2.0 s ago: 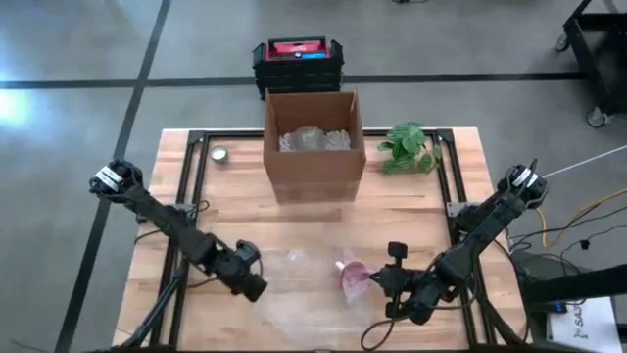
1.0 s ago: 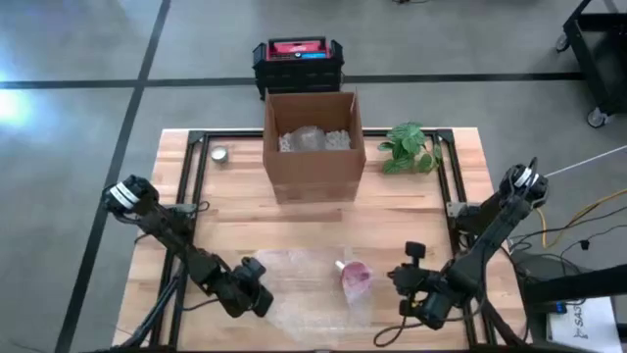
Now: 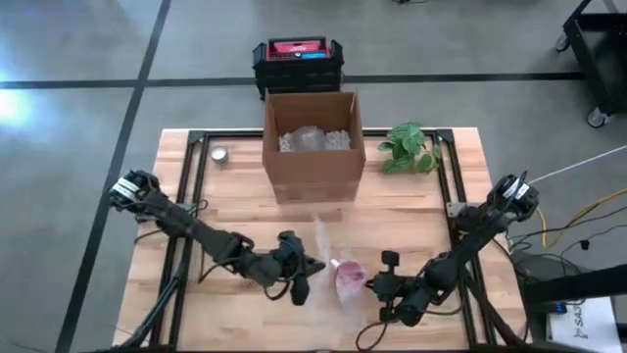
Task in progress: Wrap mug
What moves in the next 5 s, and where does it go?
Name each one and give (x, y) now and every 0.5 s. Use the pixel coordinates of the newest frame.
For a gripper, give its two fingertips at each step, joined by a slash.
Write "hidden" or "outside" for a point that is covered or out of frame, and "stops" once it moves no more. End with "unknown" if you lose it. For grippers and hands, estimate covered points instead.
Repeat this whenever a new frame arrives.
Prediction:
left gripper: (325, 264)/(324, 267) (338, 271)/(337, 274) (351, 278)/(350, 281) (356, 282)/(354, 285) (344, 282)/(341, 288) (323, 287)/(319, 296) (328, 285)/(325, 294) (338, 278)/(337, 283) stops
right gripper: (365, 282)/(366, 286) (363, 275)/(363, 279) (360, 269)/(360, 272) (355, 271)/(355, 274) (350, 276)/(351, 280) (348, 277)/(349, 281) (348, 277)/(349, 281) (353, 274)/(354, 278) (351, 279)/(353, 288) (341, 279)/(343, 285) (337, 279)/(339, 284)

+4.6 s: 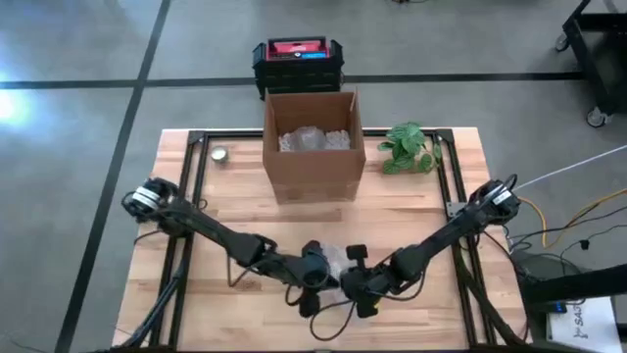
pink mug: (339, 273) (339, 273) (340, 273) (340, 273) (340, 273) (341, 273) (341, 273) (346, 274) (349, 275) (352, 276) (355, 277)
clear bubble wrap sheet: (336, 276) (337, 276) (341, 275) (340, 275) (340, 275) (341, 275) (341, 276) (348, 279) (348, 284) (351, 285) (353, 286)
right gripper: (339, 278)/(341, 283) (337, 279)/(339, 284) (348, 269)/(351, 280) (339, 278)/(342, 285) (336, 281)/(338, 286) (335, 281)/(337, 286) (335, 279)/(337, 286) (352, 268)/(356, 280) (351, 270)/(354, 281) (348, 275)/(351, 282) (346, 278)/(348, 283)

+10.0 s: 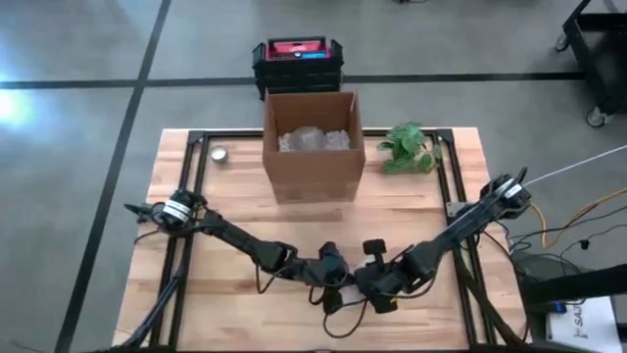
right gripper: (353, 272)/(357, 283) (352, 276)/(356, 286) (345, 284)/(348, 289) (344, 285)/(346, 289) (344, 284)/(346, 289) (346, 284)/(348, 289) (348, 282)/(350, 289) (349, 282)/(352, 289) (354, 275)/(358, 285) stops

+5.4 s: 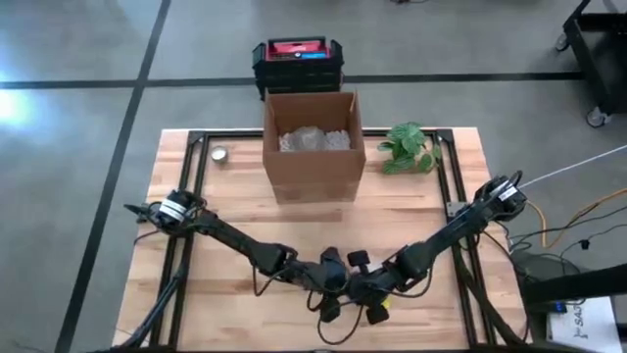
left gripper: (353, 284)/(351, 288) (353, 282)/(351, 286) (352, 280)/(350, 284) (351, 280)/(349, 284) (351, 280)/(349, 284) (342, 283)/(340, 287) (328, 288)/(327, 293) (341, 287)/(340, 291) stops
right gripper: (344, 282)/(347, 288) (347, 277)/(350, 286) (346, 277)/(350, 286) (345, 279)/(349, 287) (346, 279)/(350, 287) (346, 280)/(349, 288) (352, 275)/(356, 286) (344, 283)/(348, 293) (347, 285)/(352, 295) (350, 287)/(356, 297) (353, 286)/(359, 295)

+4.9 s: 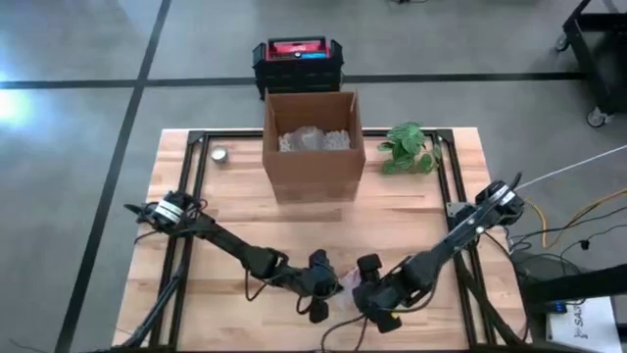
pink mug: (356, 283) (351, 269) (346, 255) (334, 204) (315, 129) (306, 121) (305, 131) (307, 136) (314, 142) (324, 148) (330, 151)
clear bubble wrap sheet: (355, 285) (349, 269) (344, 254) (331, 200) (313, 125) (304, 117) (302, 129) (305, 134) (313, 141) (323, 147) (329, 150)
left gripper: (344, 286)/(342, 290) (331, 282)/(330, 286) (319, 277)/(318, 281) (301, 262)/(300, 266) (286, 240)/(285, 244) (285, 234)/(284, 238) (286, 233)/(285, 237) (286, 234)/(285, 238) (290, 232)/(289, 236) (299, 224)/(298, 228) (305, 219)/(304, 223)
right gripper: (353, 289)/(360, 298) (352, 273)/(357, 282) (351, 258)/(355, 266) (341, 206)/(344, 214) (322, 130)/(323, 138) (310, 116)/(311, 125) (305, 123)/(307, 135) (310, 120)/(313, 137) (323, 126)/(328, 144) (338, 143)/(342, 161) (347, 154)/(350, 171)

